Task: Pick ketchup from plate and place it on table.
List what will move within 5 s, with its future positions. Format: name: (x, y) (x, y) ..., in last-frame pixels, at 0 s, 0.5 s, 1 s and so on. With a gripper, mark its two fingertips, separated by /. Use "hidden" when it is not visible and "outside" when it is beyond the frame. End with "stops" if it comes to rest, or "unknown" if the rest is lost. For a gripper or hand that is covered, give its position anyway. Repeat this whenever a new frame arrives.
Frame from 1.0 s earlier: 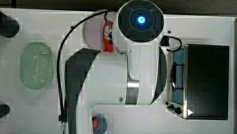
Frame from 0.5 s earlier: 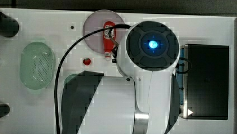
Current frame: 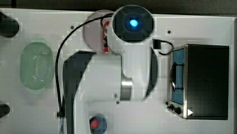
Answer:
red ketchup bottle: (108, 39) hidden hidden hidden hidden hidden hidden hidden hidden hidden (125, 75)
gripper: (130, 64)/(113, 48) (123, 58)/(106, 50) (122, 50)/(106, 47) (119, 46)/(105, 44) (119, 41)/(105, 40) (117, 37)/(106, 36) (118, 41)/(107, 40) (127, 39)/(113, 35) (134, 60)/(121, 53) (132, 79)/(122, 72) (130, 84)/(119, 77)

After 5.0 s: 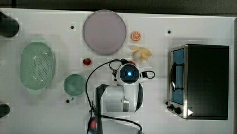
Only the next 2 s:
gripper: (131, 85)/(119, 77) (132, 79)/(119, 70) (140, 65)/(123, 51) (145, 70)/(125, 51) (142, 72)/(123, 55)

